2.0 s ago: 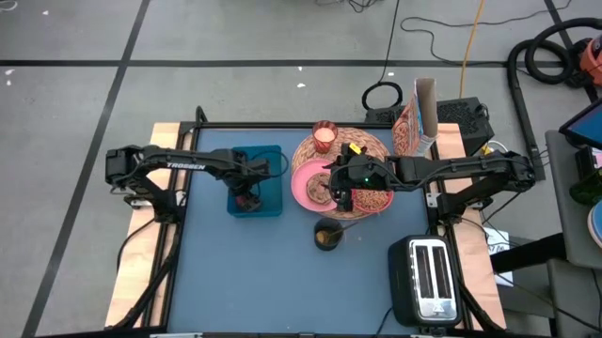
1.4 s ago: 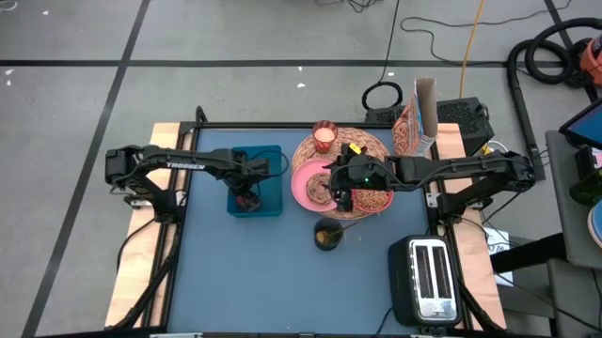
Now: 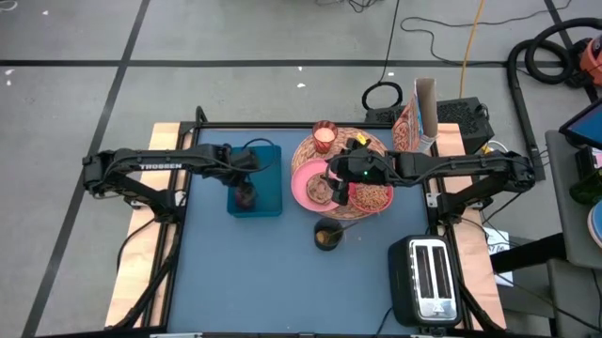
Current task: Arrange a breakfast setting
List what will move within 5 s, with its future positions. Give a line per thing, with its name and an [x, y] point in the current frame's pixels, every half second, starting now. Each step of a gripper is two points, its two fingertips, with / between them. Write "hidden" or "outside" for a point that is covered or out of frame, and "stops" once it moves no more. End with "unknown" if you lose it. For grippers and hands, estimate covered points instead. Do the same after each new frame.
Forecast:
robot's left gripper: [240, 176]/[249, 189] [234, 179]/[243, 191] [233, 185]/[246, 192] [234, 195]/[250, 195] [232, 199]/[248, 196] [237, 197]/[252, 194] [239, 195]/[254, 193] [239, 193]/[255, 192] [241, 192]/[254, 192] [241, 191]/[254, 191] [247, 181]/[259, 184]

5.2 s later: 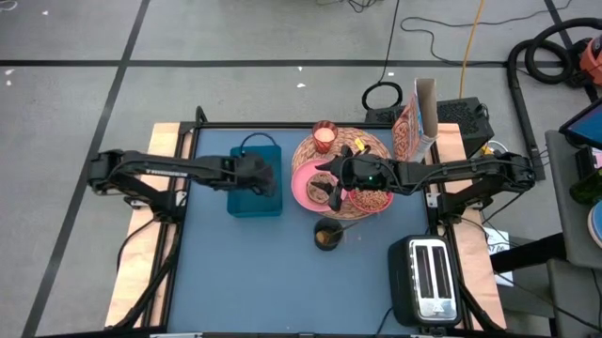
dark red apple: hidden [289, 181] [295, 191] [298, 195] [302, 198] [303, 198] [303, 198] [312, 187] [324, 173] [335, 160] [343, 149]
robot's left gripper: [256, 174]/[267, 179] [286, 175]/[292, 187] [290, 186]/[292, 200] [295, 195]/[295, 209] [299, 192]/[299, 208] [300, 192]/[300, 207] [300, 192]/[300, 207] [300, 190]/[300, 207] [290, 186]/[292, 208] [281, 183]/[284, 203] [281, 183]/[284, 203]
robot's right gripper: [311, 181]/[315, 168] [311, 182]/[315, 168] [310, 191]/[313, 174] [311, 204]/[311, 180] [305, 206]/[305, 181] [302, 208]/[301, 185] [302, 204]/[302, 189] [302, 204]/[302, 188] [306, 200]/[306, 184] [330, 167]/[336, 154] [337, 150]/[346, 140]

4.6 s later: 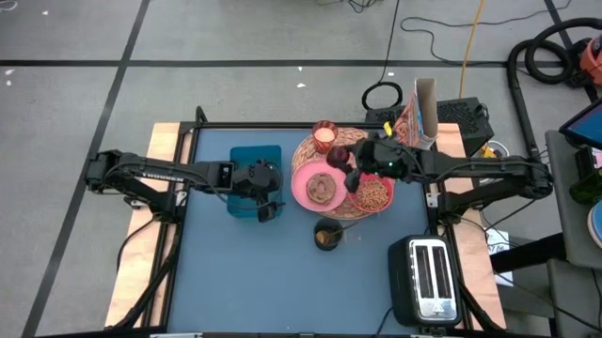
dark red apple: [338, 157] [344, 147] [345, 148] [348, 150] [349, 153] [348, 157] stops
robot's right gripper: [333, 161]/[340, 148] [337, 149]/[347, 139] [338, 149]/[348, 141] [343, 149]/[354, 143] [343, 152]/[354, 147] [341, 158]/[352, 152] [341, 160]/[352, 154] [339, 161]/[352, 153] [337, 162]/[354, 152] [333, 162]/[348, 150] [331, 176]/[340, 161]

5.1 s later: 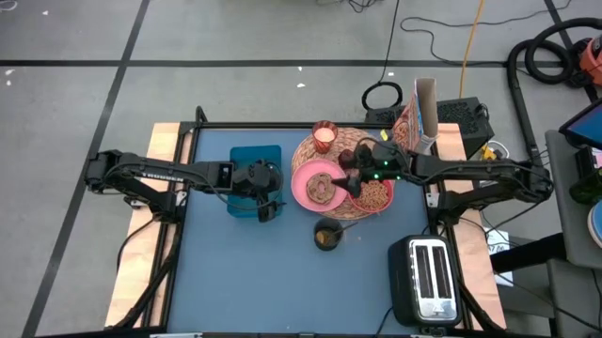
robot's right gripper: [330, 180]/[338, 165] [332, 209]/[334, 194] [337, 223]/[339, 207] [342, 237]/[342, 219] [343, 242]/[341, 220] [344, 243]/[341, 219] [343, 242]/[342, 218] [343, 239]/[342, 219] [343, 233]/[343, 225] stops

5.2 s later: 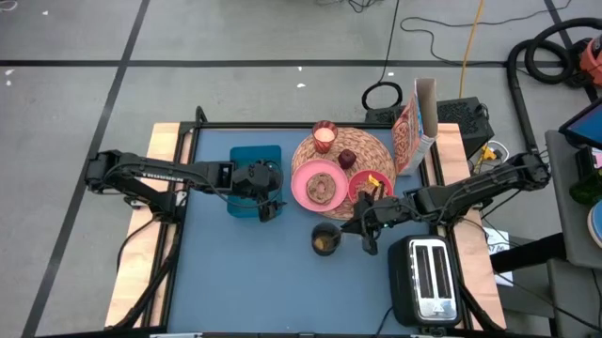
gold spoon: [332, 238] [330, 225] [331, 185] [319, 159] [311, 144] [309, 144] [307, 146] [304, 149] [301, 150] [301, 153] [306, 161]
robot's left gripper: [281, 183]/[285, 203] [282, 183]/[286, 203] [282, 182]/[286, 203] [301, 171]/[306, 192] [309, 151]/[313, 172] [308, 149]/[311, 167] [304, 139]/[307, 153] [302, 136]/[304, 147] [303, 139]/[304, 143] [303, 140]/[303, 142] [306, 145]/[307, 147]
robot's right gripper: [341, 229]/[341, 228] [347, 215]/[347, 213] [355, 185]/[355, 184] [345, 166]/[346, 165] [336, 166]/[337, 164] [339, 159]/[340, 158] [337, 164]/[338, 163] [334, 165]/[335, 164] [332, 166]/[333, 164] [330, 167]/[330, 166] [323, 172]/[329, 159]

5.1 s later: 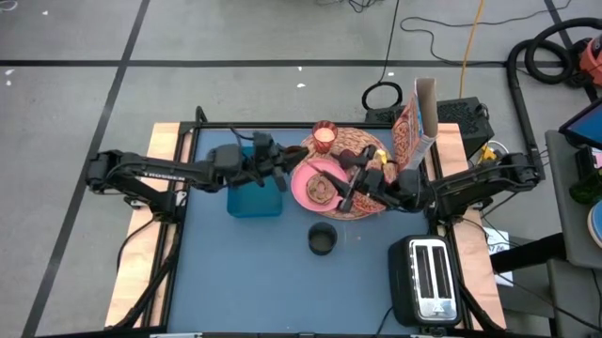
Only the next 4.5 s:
gold spoon: [307, 162] [306, 186] [307, 187] [307, 187] [306, 186] [306, 186] [307, 184] [308, 182] [331, 173] [354, 164]
robot's left gripper: [308, 149]/[309, 151] [308, 171]/[309, 173] [309, 173]/[310, 175] [309, 173]/[310, 176] [309, 173]/[310, 175] [309, 173]/[310, 175] [309, 171]/[310, 176] [308, 169]/[310, 179] stops
robot's right gripper: [324, 170]/[331, 155] [335, 175]/[338, 162] [319, 185]/[321, 174] [308, 194]/[310, 183] [306, 192]/[306, 186] [306, 189]/[306, 188] [306, 189]/[306, 188] [308, 186]/[308, 185] [330, 175]/[330, 174] [361, 180]/[362, 180]

